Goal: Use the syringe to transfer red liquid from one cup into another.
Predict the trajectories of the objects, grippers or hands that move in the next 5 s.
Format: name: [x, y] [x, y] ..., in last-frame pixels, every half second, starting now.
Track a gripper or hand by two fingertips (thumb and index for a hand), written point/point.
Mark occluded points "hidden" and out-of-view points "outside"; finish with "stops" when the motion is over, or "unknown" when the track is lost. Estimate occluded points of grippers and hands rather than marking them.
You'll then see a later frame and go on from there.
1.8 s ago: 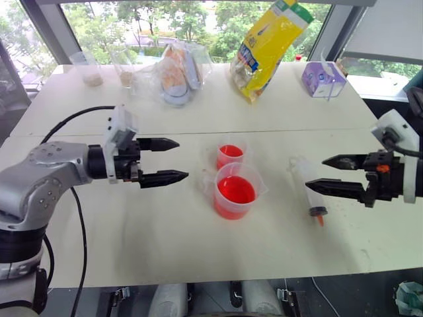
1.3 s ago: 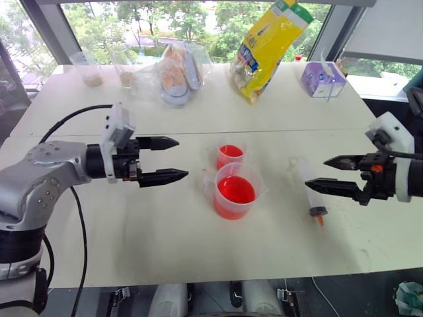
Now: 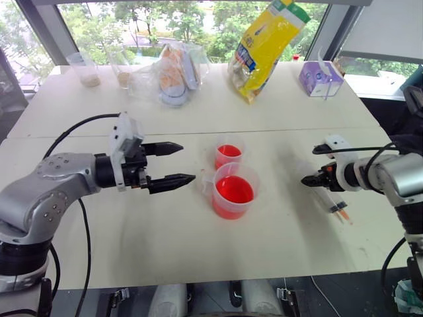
clear syringe with orange tip: [321, 188] [301, 126] [263, 120] [246, 139] [235, 159] [235, 161] [236, 163] [238, 164] [239, 162] [240, 160] [240, 158]
left gripper: [184, 148]/[196, 177] [195, 116]/[205, 146] [211, 91]/[218, 124] [222, 93]/[227, 126] [233, 101]/[237, 133] [236, 97]/[242, 129] [242, 107]/[246, 127] [247, 123]/[249, 128] [248, 120]/[250, 125] [248, 114]/[250, 120] [236, 107]/[241, 120]
right gripper: [301, 181]/[315, 176] [283, 118]/[302, 111] [246, 117]/[268, 107] [229, 137]/[251, 125] [219, 157]/[239, 143] [219, 158]/[238, 145] [220, 160]/[239, 147] [223, 161]/[241, 148] [224, 160]/[242, 148] stops

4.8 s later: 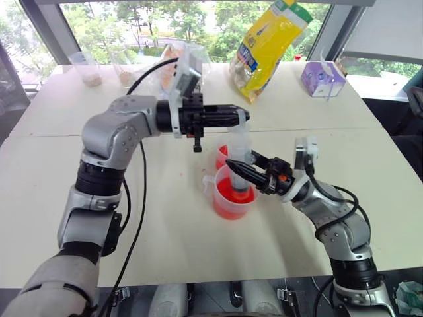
clear syringe with orange tip: [241, 159] [239, 155] [248, 107] [249, 87] [239, 106] [237, 109] [237, 111] [235, 114] [234, 114] [234, 110] [233, 105]
left gripper: [248, 112]/[250, 117] [219, 99]/[227, 125] [198, 102]/[208, 125] [195, 93]/[206, 115] [228, 61]/[243, 82] [242, 64]/[257, 83] [246, 70]/[252, 77] [244, 77]/[248, 82] [240, 80]/[246, 86] [223, 79]/[233, 92] [185, 79]/[202, 103]
right gripper: [225, 160]/[243, 148] [223, 153]/[243, 141] [233, 104]/[254, 96] [235, 85]/[254, 78] [226, 103]/[245, 96] [223, 106]/[242, 98] [223, 109]/[242, 101] [222, 111]/[240, 103] [220, 110]/[240, 101] [221, 105]/[240, 96] [221, 97]/[240, 90]
human hand: outside outside outside outside outside outside outside [391, 139]/[379, 131] [375, 127]/[367, 123] outside outside

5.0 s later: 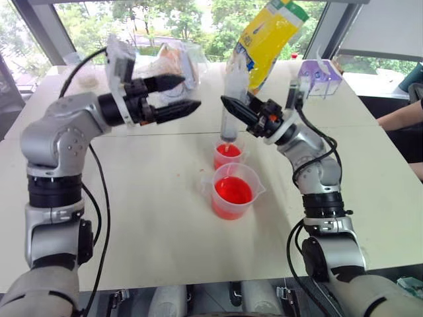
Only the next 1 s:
clear syringe with orange tip: [233, 105] [295, 106] [305, 180]
left gripper: [185, 79]/[202, 103] [194, 112]/[209, 137] [197, 122]/[211, 147]
right gripper: [221, 97]/[240, 90] [280, 93]/[297, 90] [289, 171]/[304, 167]

